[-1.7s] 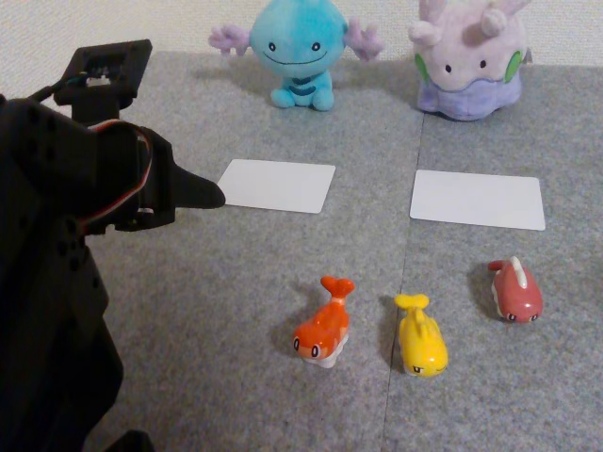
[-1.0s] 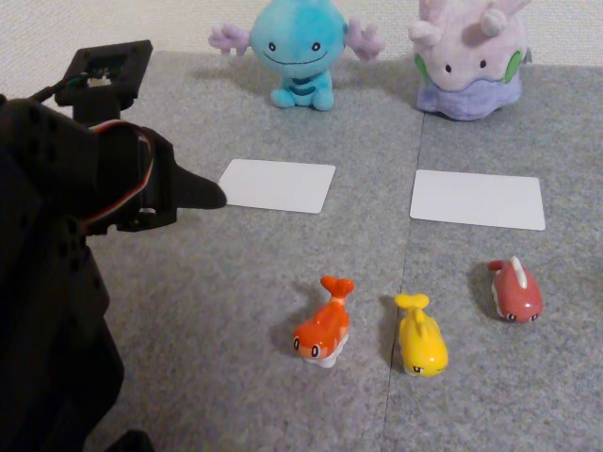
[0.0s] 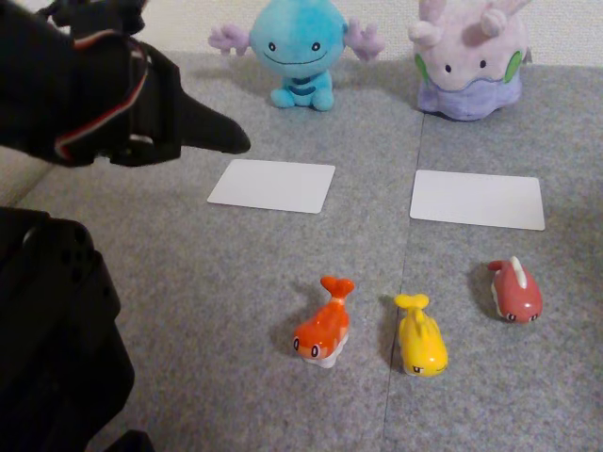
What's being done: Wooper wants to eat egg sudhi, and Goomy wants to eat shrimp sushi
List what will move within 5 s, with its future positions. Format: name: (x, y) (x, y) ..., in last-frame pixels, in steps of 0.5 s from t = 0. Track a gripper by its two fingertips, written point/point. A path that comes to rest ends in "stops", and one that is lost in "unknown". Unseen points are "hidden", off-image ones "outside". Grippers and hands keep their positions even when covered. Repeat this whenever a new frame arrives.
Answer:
orange shrimp sushi fish toy: (324, 326) (324, 326) (324, 326) (324, 326) (324, 326) (320, 325) (310, 322) (290, 293) (257, 231) (185, 121) (227, 111)
gripper: (165, 161)/(220, 154) (179, 122)/(238, 110) (238, 206)/(304, 196) (271, 293)/(337, 298) (278, 344)/(341, 348) (280, 357)/(324, 358) (288, 353)/(297, 353) (287, 349)/(292, 349) (250, 262)/(255, 261) (181, 130)/(186, 130) (226, 137)/(230, 136)

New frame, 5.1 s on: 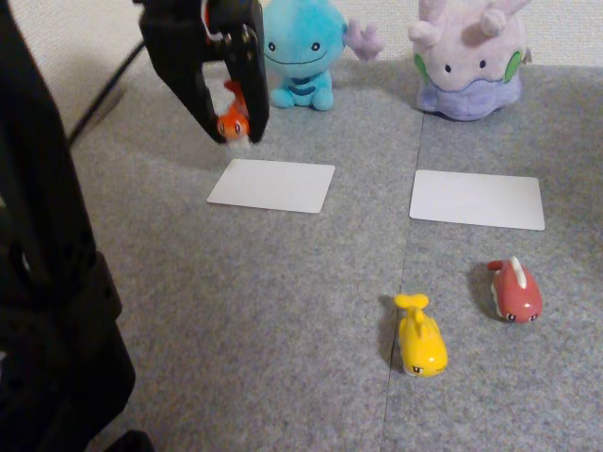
orange shrimp sushi fish toy: (235, 116) (264, 149) (282, 169) stops
yellow egg sushi fish toy: (421, 338) (421, 338) (421, 338) (421, 338) (421, 338) (421, 338) (421, 338) (421, 338) (416, 328) (388, 281) (361, 233)
gripper: (232, 150)/(236, 150) (276, 197)/(279, 197) (267, 197)/(327, 195) (204, 105)/(279, 93) (210, 25)/outside (292, 214)/(394, 192) (314, 329)/(414, 320) (358, 359)/(442, 353) (369, 371)/(423, 368) (382, 366)/(387, 366) (365, 300)/(370, 299)

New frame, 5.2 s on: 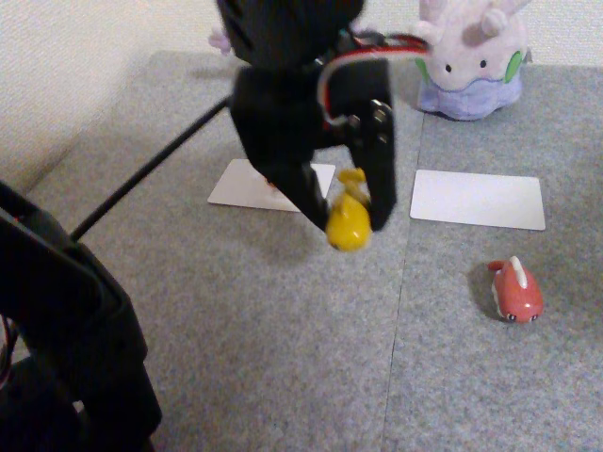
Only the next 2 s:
yellow egg sushi fish toy: (350, 214) (369, 147) (403, 106) (473, 160) (475, 185)
gripper: (339, 234)/(344, 233) (328, 115)/(332, 114) (419, 132)/(423, 132) (461, 193)/(465, 193) (468, 192)/(482, 192)

